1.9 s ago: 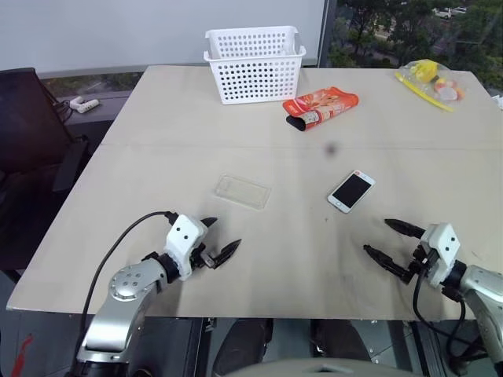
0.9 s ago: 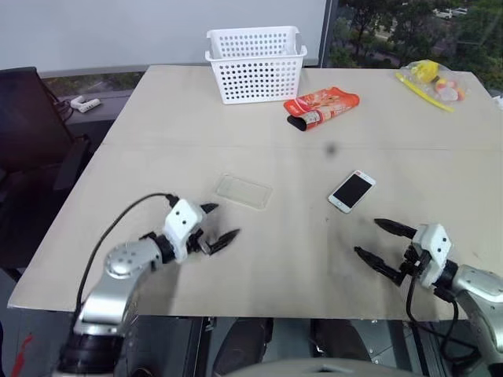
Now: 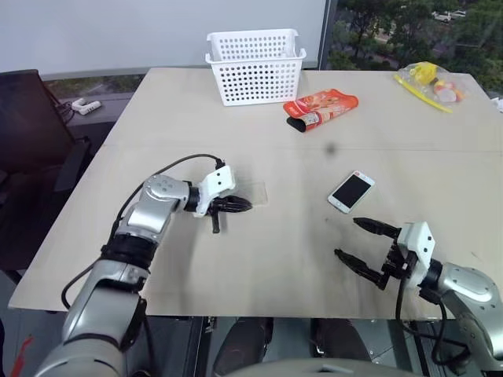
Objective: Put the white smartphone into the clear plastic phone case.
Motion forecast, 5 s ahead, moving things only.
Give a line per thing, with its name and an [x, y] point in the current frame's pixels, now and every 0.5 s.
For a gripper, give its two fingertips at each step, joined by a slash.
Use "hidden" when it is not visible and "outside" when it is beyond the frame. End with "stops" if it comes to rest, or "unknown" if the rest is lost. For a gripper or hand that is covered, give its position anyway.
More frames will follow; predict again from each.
clear plastic phone case: [240, 194] [266, 177] [260, 185] [270, 192] [281, 197] [281, 197] [287, 194] [284, 190] [287, 211] [288, 218] [287, 220]
left gripper: [251, 203]/[252, 207] [275, 178]/[281, 183] [250, 154]/[266, 175] [263, 174]/[273, 203] [282, 194]/[284, 228] [257, 177]/[256, 210] [283, 180]/[279, 208] [282, 194]/[282, 202] [307, 225]/[307, 229] [314, 227]/[320, 252] [286, 195]/[299, 224]
right gripper: [353, 219]/[334, 251] [351, 214]/[333, 245] [353, 213]/[334, 244] [354, 213]/[335, 244] [355, 213]/[336, 244] [357, 212]/[337, 243] [360, 210]/[340, 240] [361, 209]/[339, 239] [365, 206]/[343, 235] [364, 187]/[340, 210] [358, 185]/[333, 198]

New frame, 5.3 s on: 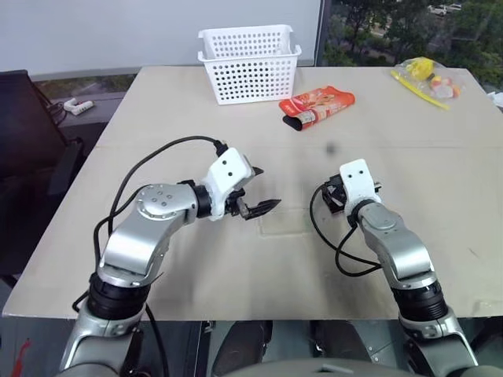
white smartphone: [344, 191] [351, 190] [353, 189] [350, 187] [343, 186] [338, 184] [319, 196] [303, 211] [309, 214] stops
left gripper: [264, 171]/[281, 200] [262, 176]/[279, 206] [263, 175]/[280, 206] [257, 176]/[274, 206] [253, 176]/[270, 206] [254, 175]/[270, 205] [262, 178]/[273, 209] [276, 195]/[281, 215] [287, 215]/[289, 218] [291, 216]/[293, 219] [284, 215]/[286, 219]
right gripper: [354, 187]/[329, 194] [363, 192]/[338, 198] [367, 191]/[343, 197] [365, 189]/[340, 194] [359, 191]/[332, 195] [355, 189]/[329, 196] [334, 192]/[321, 210] [315, 197]/[315, 226] [318, 199]/[321, 228] [320, 198]/[325, 229] [322, 200]/[327, 227]

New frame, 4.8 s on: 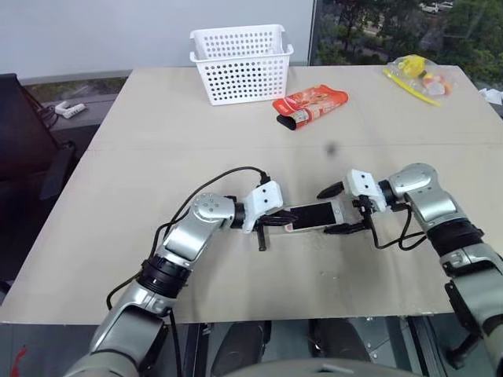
clear plastic phone case: [284, 222] [283, 222] [281, 221] [294, 217] [296, 214] [287, 212] [289, 212] [292, 213] [290, 214] [287, 214] [286, 210]
white smartphone: [313, 215] [312, 215] [312, 215] [302, 215] [298, 214] [289, 211] [291, 212] [293, 213] [291, 214] [288, 212] [286, 208]
left gripper: [296, 215]/[298, 218] [266, 216]/[267, 219] [235, 216]/[237, 219] [265, 223]/[266, 226] [267, 224]/[269, 227] [254, 212]/[256, 215] [256, 205]/[257, 208] [262, 200]/[264, 203] [258, 211]/[260, 214] stops
right gripper: [317, 197]/[323, 231] [330, 203]/[333, 222] [343, 210]/[343, 213] [332, 214]/[332, 217] [327, 210]/[327, 214] [316, 204]/[317, 207] [317, 200]/[318, 203] [323, 204]/[324, 207] [318, 202]/[319, 205] [313, 199]/[314, 202] [310, 193]/[311, 196]

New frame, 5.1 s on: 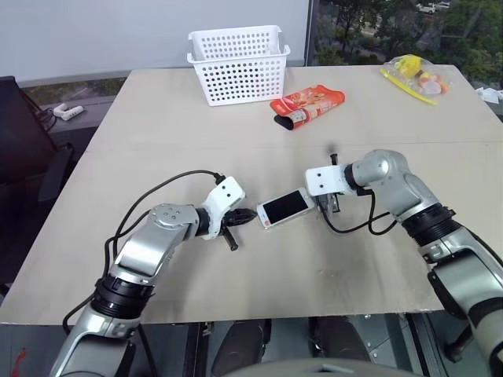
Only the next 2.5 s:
left gripper: [255, 211]/[257, 214] [263, 211]/[264, 214] [270, 211]/[272, 214] [274, 213]/[276, 216] [273, 217]/[274, 220] [272, 217]/[273, 220]
right gripper: [310, 192]/[310, 195] [306, 185]/[306, 188] [302, 188]/[301, 191] [299, 195]/[297, 198] [292, 192]/[290, 195] [297, 192]/[296, 195]

